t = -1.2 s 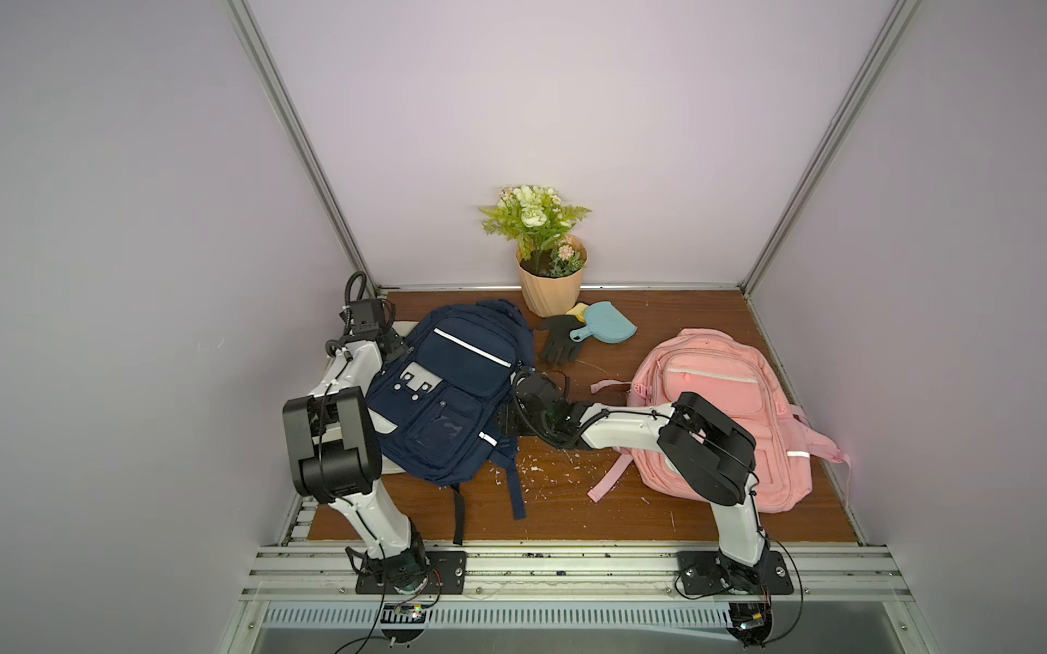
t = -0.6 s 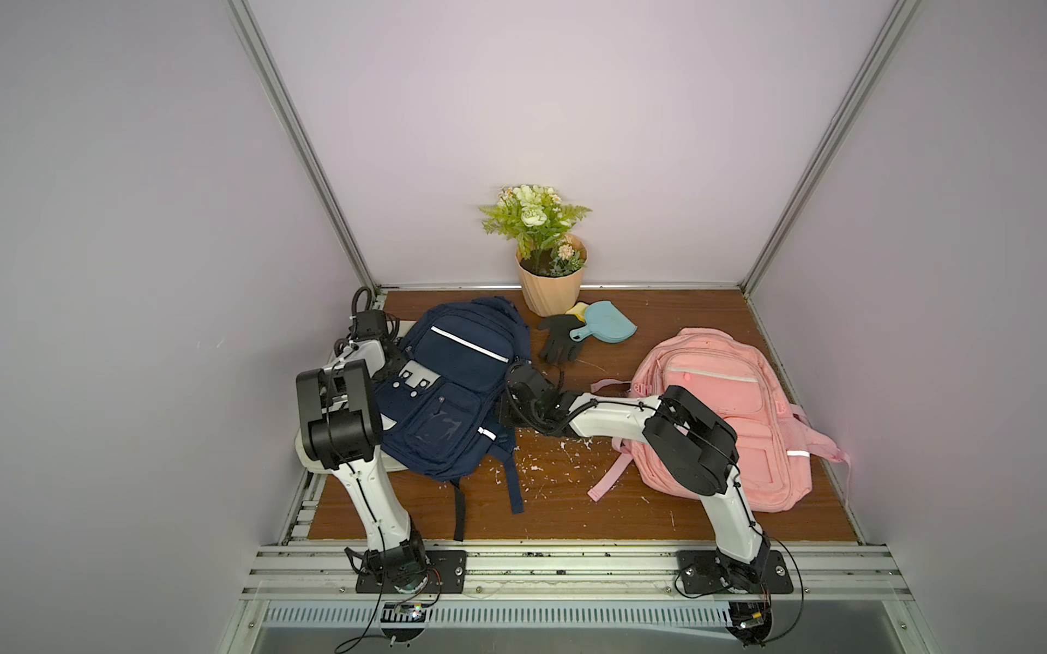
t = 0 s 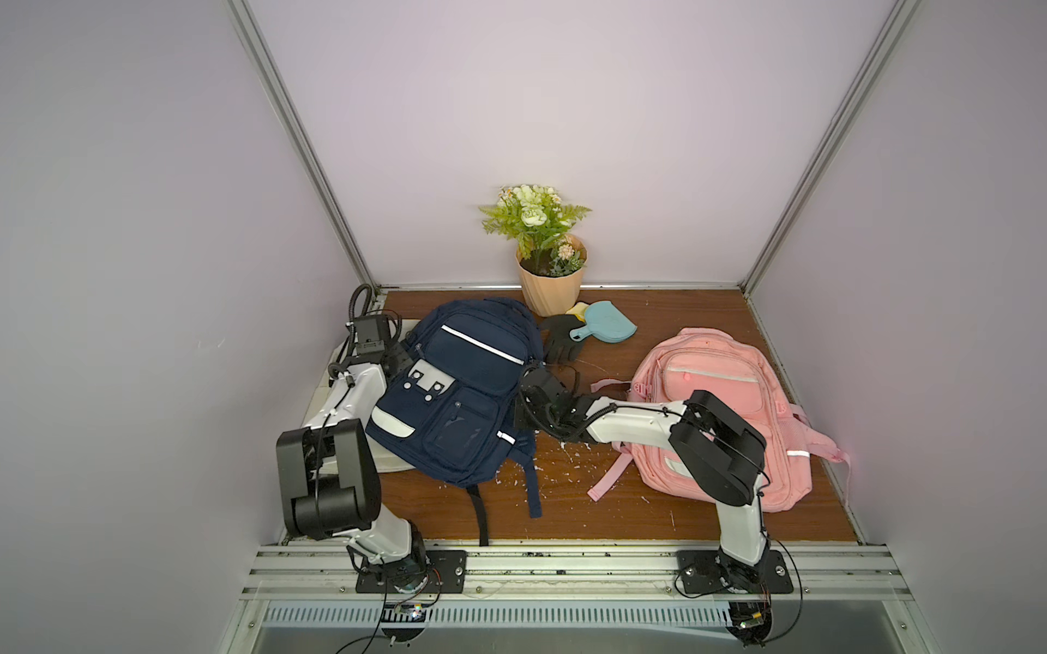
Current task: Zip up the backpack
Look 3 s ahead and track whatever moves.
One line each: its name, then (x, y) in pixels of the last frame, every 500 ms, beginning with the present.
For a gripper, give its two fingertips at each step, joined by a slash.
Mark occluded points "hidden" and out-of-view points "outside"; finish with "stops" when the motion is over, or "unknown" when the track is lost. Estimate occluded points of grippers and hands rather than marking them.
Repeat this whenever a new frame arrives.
navy blue backpack: (458, 391) (533, 404) (553, 409) stops
left gripper: (411, 356)/(402, 366) (476, 396)/(471, 408) (496, 405)/(493, 418) (483, 390)/(480, 405) (440, 391)/(463, 400) (402, 394)/(456, 397) (399, 386)/(453, 387)
right gripper: (517, 419)/(522, 405) (602, 419)/(605, 404) (626, 411)/(630, 398) (653, 389)/(660, 374) (679, 390)/(709, 382) (685, 401)/(741, 402) (681, 394)/(736, 396)

